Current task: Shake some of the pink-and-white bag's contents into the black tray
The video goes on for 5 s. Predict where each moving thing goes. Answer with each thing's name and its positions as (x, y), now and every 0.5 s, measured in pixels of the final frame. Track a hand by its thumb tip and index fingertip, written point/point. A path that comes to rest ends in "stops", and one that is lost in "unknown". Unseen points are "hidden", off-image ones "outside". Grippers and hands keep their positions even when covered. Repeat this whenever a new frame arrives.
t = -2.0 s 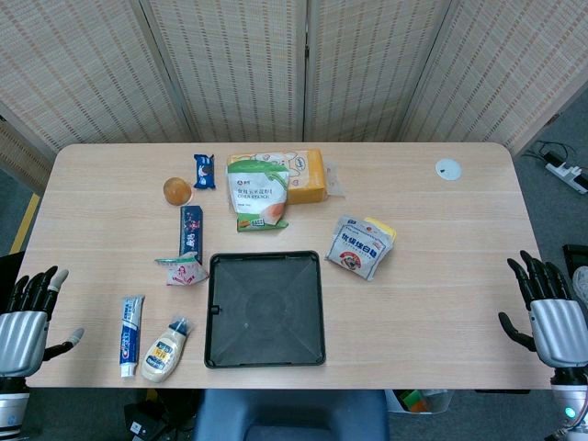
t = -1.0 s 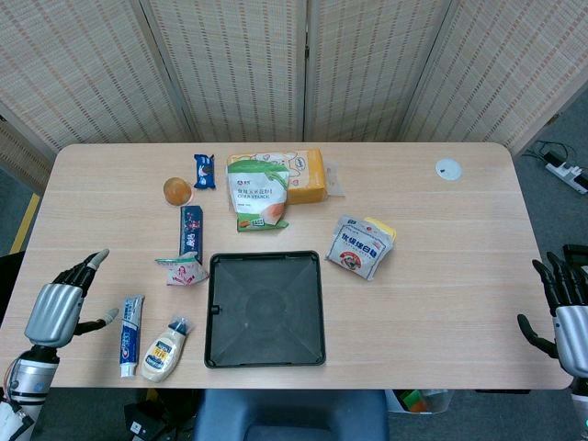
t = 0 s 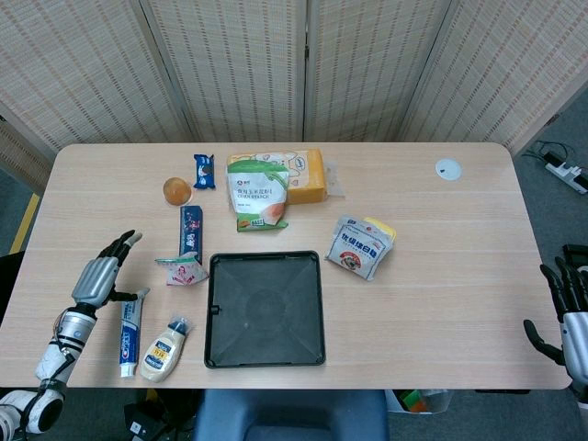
pink-and-white bag: (184, 270) (184, 270) (185, 270) (187, 270) (187, 270) (189, 269) (190, 269) (189, 271) (189, 275) (190, 279) (191, 282)
left robot hand: (148, 289)/(141, 234) (167, 290)/(160, 236) (181, 291)/(176, 238) (187, 290)/(182, 236) (186, 289)/(179, 238) (195, 288)/(187, 235) (197, 288)/(190, 235) (196, 289)/(193, 240) (196, 293)/(194, 248) (197, 296)/(196, 256) (199, 299)/(199, 261)
right robot hand: (527, 322)/(543, 266) (529, 322)/(545, 267) (531, 324)/(546, 267) (533, 324)/(548, 267) (534, 324)/(551, 268) (537, 325)/(554, 269) (537, 325)/(555, 268) (539, 325)/(558, 269) stops

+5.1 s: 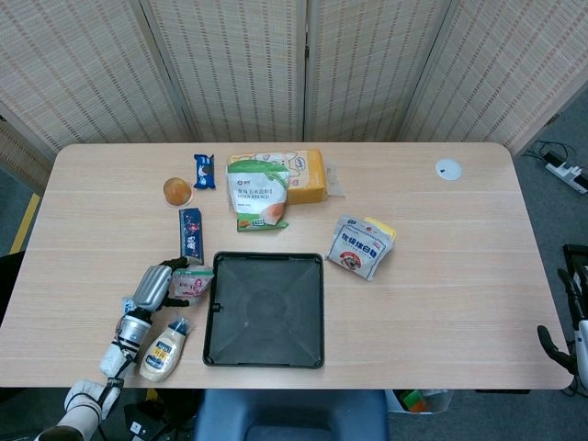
pink-and-white bag: (191, 283) (191, 281) (187, 279) (181, 276) (183, 272) (223, 290) (229, 297) (222, 298) (215, 298) (212, 298) (210, 300)
left robot hand: (199, 300)/(199, 262) (198, 297)/(198, 262) (194, 294)/(192, 262) (185, 290)/(186, 257) (182, 285)/(193, 255) (215, 297)/(231, 275) (220, 301)/(239, 284) (217, 304)/(237, 288) (211, 306)/(235, 292) (209, 308)/(233, 294) (207, 309)/(231, 297)
right robot hand: (541, 327)/(560, 270) (541, 327)/(561, 271) (543, 328)/(563, 271) (540, 326)/(560, 270) (534, 322)/(551, 266) (532, 320)/(548, 264) (532, 319)/(548, 263) (534, 320)/(551, 264) (536, 321)/(554, 265) stops

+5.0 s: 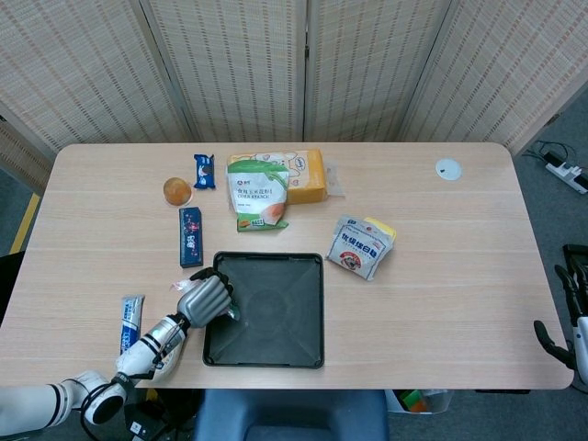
pink-and-white bag: (210, 300) (217, 300) (232, 301) (224, 289) (193, 264) (194, 271) (196, 268) (193, 270) stops
left robot hand: (207, 309)/(231, 297) (213, 307)/(236, 292) (223, 306)/(241, 284) (221, 301)/(233, 267) (194, 278)/(199, 244) (195, 284)/(201, 253) (197, 284)/(206, 242) (192, 286)/(203, 238) (184, 286)/(192, 234) (172, 281)/(174, 229) (156, 276)/(151, 225)

